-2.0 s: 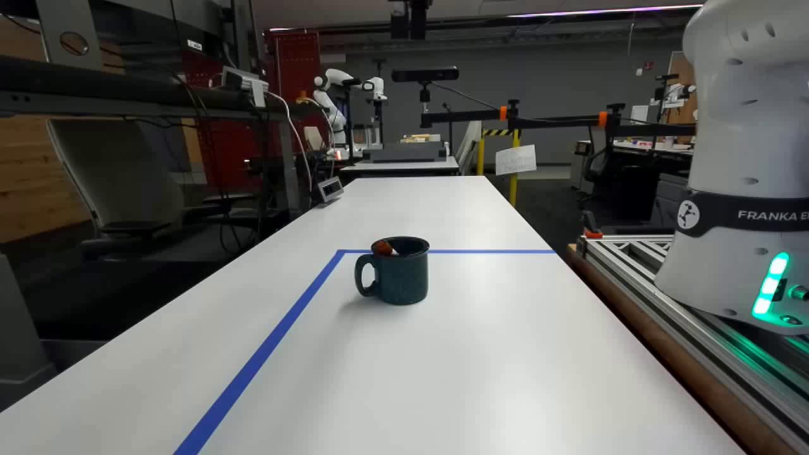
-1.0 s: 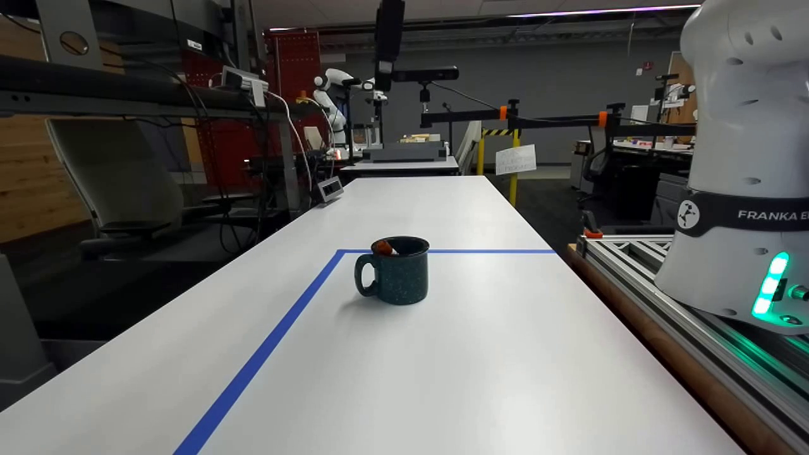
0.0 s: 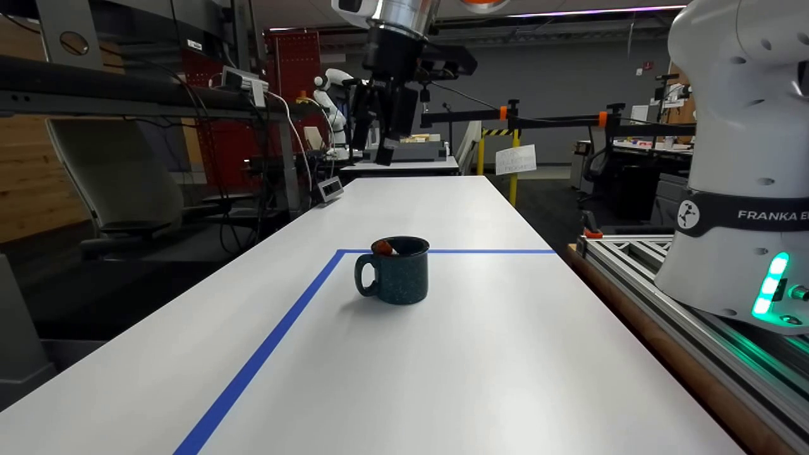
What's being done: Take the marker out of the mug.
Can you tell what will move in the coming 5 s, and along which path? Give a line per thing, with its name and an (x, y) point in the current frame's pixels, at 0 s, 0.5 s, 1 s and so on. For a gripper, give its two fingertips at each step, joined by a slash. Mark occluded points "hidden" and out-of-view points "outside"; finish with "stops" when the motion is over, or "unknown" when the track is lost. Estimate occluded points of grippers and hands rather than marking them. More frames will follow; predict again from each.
red marker: (397, 267) (397, 267) (397, 267) (397, 267) (397, 267) (397, 267) (396, 267) (394, 260) (400, 229) (407, 198) (420, 190)
gripper: (357, 150)/(382, 165) (371, 170)/(407, 184) (386, 192)/(424, 203) (387, 210)/(422, 222) (387, 226)/(403, 232) (377, 238)/(391, 244) (375, 249)/(382, 252) (374, 248)/(381, 251) (379, 226)/(385, 228) (389, 183)/(394, 184) (404, 173)/(408, 174)

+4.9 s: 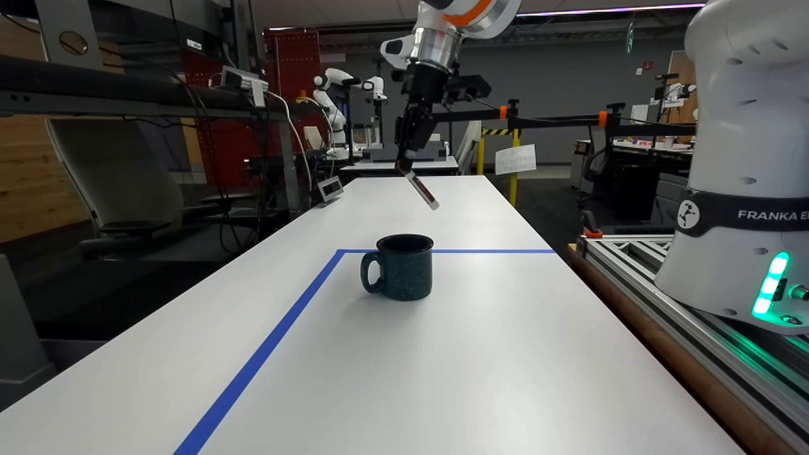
red marker: (417, 185) (429, 205) (432, 226) (422, 239) (416, 250) (416, 256) (417, 263) stops
gripper: (401, 171)/(404, 172) (412, 192)/(415, 194) (415, 215)/(418, 217) (401, 232)/(403, 235) (394, 250)/(396, 253) (392, 258)/(395, 262) (387, 249)/(394, 261) (387, 222)/(396, 234) (400, 203)/(406, 214) (404, 190)/(406, 201) (398, 156)/(401, 162)

